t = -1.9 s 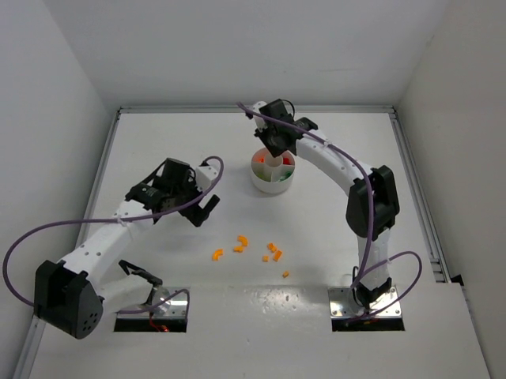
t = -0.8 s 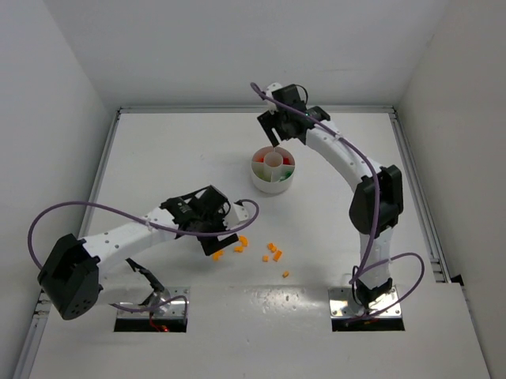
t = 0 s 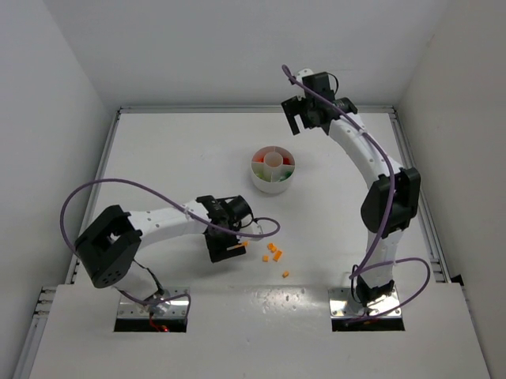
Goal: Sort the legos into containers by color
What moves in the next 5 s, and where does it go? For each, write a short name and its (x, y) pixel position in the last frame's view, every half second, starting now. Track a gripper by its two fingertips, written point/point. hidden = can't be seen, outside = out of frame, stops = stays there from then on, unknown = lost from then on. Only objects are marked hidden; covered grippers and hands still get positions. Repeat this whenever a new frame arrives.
robot's left gripper: (213, 240)/(218, 261) (226, 234)/(237, 251) (220, 238)/(232, 250) (213, 251)/(223, 260) (210, 253)/(221, 262) (207, 257)/(218, 266) (209, 257)/(220, 265) (216, 252)/(226, 259) (220, 251)/(225, 254) (234, 227)/(239, 231) (258, 168)/(264, 172)
robot's right gripper: (297, 125)/(324, 113) (301, 121)/(329, 111) (310, 120)/(338, 109) (308, 121)/(336, 109) (305, 126)/(331, 114) (304, 128)/(330, 116) stops

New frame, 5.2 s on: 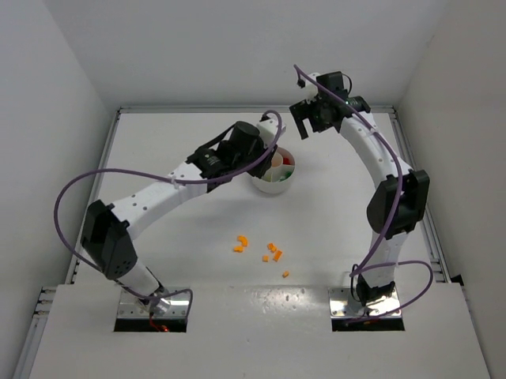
curved orange lego: (243, 240) (243, 240) (243, 240) (243, 240) (243, 240) (243, 240) (243, 240) (243, 240) (242, 234) (254, 194) (281, 132)
robot's left gripper: (264, 160)/(270, 164) (274, 147)/(279, 151) (276, 154)/(281, 157) (268, 145)/(283, 155) (198, 106)/(226, 106) (136, 144)/(164, 136) (130, 155)/(158, 146) (133, 160)/(160, 151) (135, 163)/(162, 154) (154, 157)/(179, 156) (198, 175)/(217, 189)
robot's right gripper: (302, 132)/(328, 120) (305, 130)/(331, 119) (307, 127)/(333, 117) (308, 127)/(335, 116) (294, 169)/(308, 155) (246, 240)/(254, 225) (236, 239)/(245, 225) (241, 241)/(248, 230) (242, 242)/(244, 238) (231, 182)/(234, 178) (282, 131)/(286, 129)

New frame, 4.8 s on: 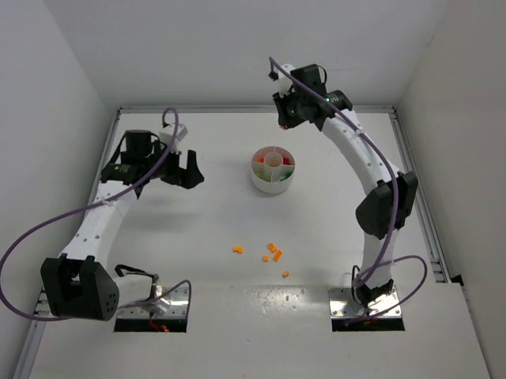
curved orange lego: (283, 126) (275, 146) (277, 162) hidden hidden hidden hidden hidden hidden hidden hidden
robot's left gripper: (182, 169)/(203, 178) (210, 191)/(226, 211) (214, 195)/(227, 218) (229, 224)/(233, 248) (238, 242)/(238, 260) (241, 247)/(241, 250) (270, 195)/(271, 199) (282, 155)/(284, 158) (279, 153)/(282, 157) (275, 152)/(280, 160) (274, 151)/(280, 160)
robot's right gripper: (280, 122)/(284, 120) (273, 142)/(276, 141) (272, 162)/(282, 157) (271, 147)/(284, 141) (294, 133)/(308, 127) (304, 133)/(318, 129) (305, 133)/(320, 129) (312, 131)/(327, 128) (312, 132)/(331, 128) stops

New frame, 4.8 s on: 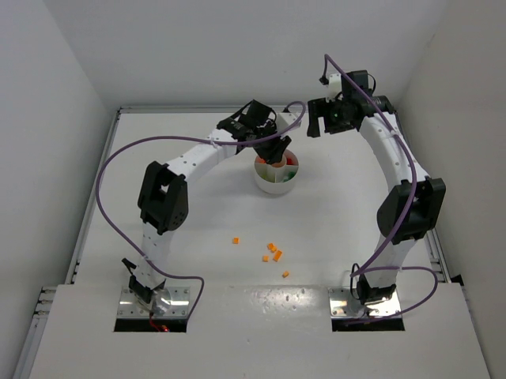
robot's left gripper: (274, 151)/(281, 160) (233, 123)/(252, 131) (145, 125)/(171, 122) (139, 143)/(165, 139) (139, 144)/(165, 141) (142, 145)/(167, 142) (161, 144)/(187, 145) (189, 144)/(213, 151) (191, 142)/(215, 148) (198, 145)/(221, 155) (221, 180)/(236, 197)
robot's right gripper: (309, 133)/(332, 128) (298, 170)/(313, 161) (237, 236)/(244, 219) (235, 247)/(241, 229) (233, 243)/(235, 234) (237, 239)/(238, 235) (242, 198)/(244, 195) (269, 140)/(272, 138) (272, 151)/(275, 150) (272, 156)/(279, 152) (280, 151)/(288, 147)

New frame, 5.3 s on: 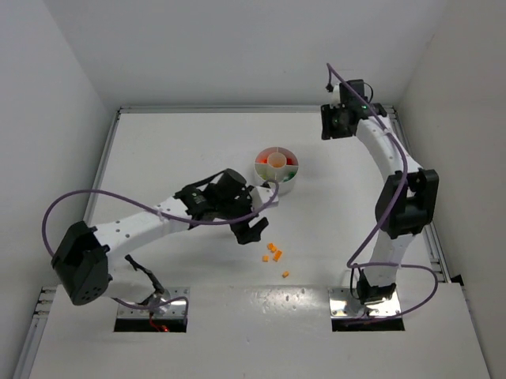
robot's left gripper: (253, 218)/(260, 239) (271, 232)/(281, 252) (271, 234)/(279, 247) (260, 245)/(268, 263) (259, 246)/(266, 264) (265, 254)/(268, 266) (266, 256)/(267, 260) (291, 185)/(293, 189) (281, 155)/(284, 158) (279, 156)/(282, 158) (272, 152)/(282, 158)
robot's right gripper: (322, 137)/(332, 135) (324, 141)/(335, 139) (324, 140)/(335, 139) (323, 141)/(334, 140) (323, 141)/(334, 140) (323, 141)/(334, 140) (323, 141)/(334, 140) (322, 141)/(333, 140) (316, 143)/(333, 141) (312, 146)/(328, 143) (311, 156)/(323, 153)

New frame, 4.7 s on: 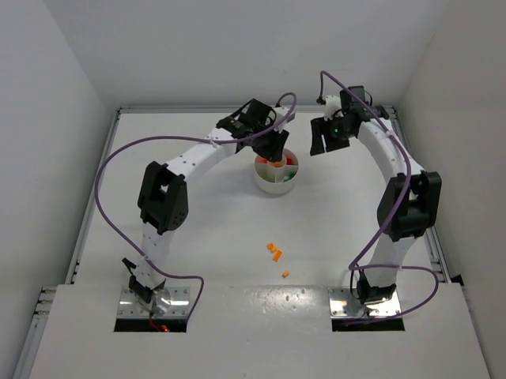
tiny orange lego: (285, 274) (285, 274) hidden hidden hidden hidden hidden (278, 161) (278, 163) hidden hidden
robot's left gripper: (273, 153)/(281, 159) (249, 136)/(263, 142) (199, 133)/(216, 136) (185, 147)/(202, 150) (177, 147)/(195, 150) (178, 148)/(196, 152) (181, 146)/(199, 149) (192, 138)/(210, 141) (195, 138)/(213, 141) (204, 143)/(222, 149) (254, 223)/(258, 239)
robot's right gripper: (312, 153)/(326, 150) (297, 192)/(306, 185) (288, 265)/(286, 255) (286, 276)/(280, 264) (283, 278)/(278, 269) (283, 275)/(281, 272) (252, 235)/(251, 233) (266, 160)/(267, 158) (273, 155)/(275, 153) (275, 156)/(281, 148) (319, 153)/(327, 151)

